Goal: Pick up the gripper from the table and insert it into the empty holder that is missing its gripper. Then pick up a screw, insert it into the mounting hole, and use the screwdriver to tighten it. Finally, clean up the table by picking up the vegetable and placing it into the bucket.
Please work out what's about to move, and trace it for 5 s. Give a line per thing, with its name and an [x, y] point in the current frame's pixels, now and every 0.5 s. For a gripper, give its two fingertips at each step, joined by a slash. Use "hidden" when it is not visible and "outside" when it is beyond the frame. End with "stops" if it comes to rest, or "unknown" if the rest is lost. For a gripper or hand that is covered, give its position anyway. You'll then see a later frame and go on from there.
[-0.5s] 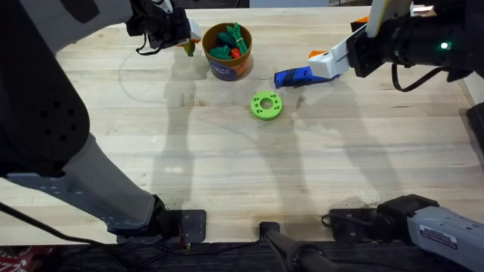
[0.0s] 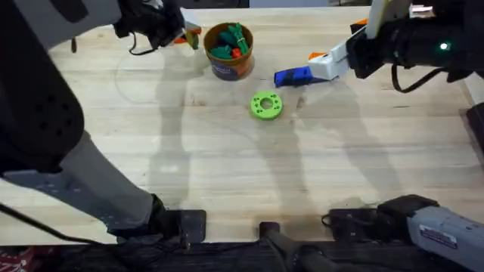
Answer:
yellow toy corn: [191, 38] [203, 36] [215, 33] [220, 37] stops
left gripper: [181, 39]/[199, 32] [194, 36]/[211, 30] [207, 32]/[223, 28] [212, 36]/[228, 32] [198, 34]/[245, 28] [185, 19]/[236, 14] [124, 43]/[181, 45] [106, 60]/[167, 61] [106, 60]/[167, 61] [106, 60]/[167, 61] [111, 70]/[171, 66]
right gripper: [311, 53]/[351, 25] [311, 53]/[351, 25] [311, 54]/[351, 26] [311, 54]/[351, 26] [311, 54]/[351, 26] [312, 54]/[351, 26] [320, 50]/[365, 23] [335, 49]/[386, 22] [335, 50]/[386, 22] [335, 50]/[386, 22] [343, 60]/[391, 36]

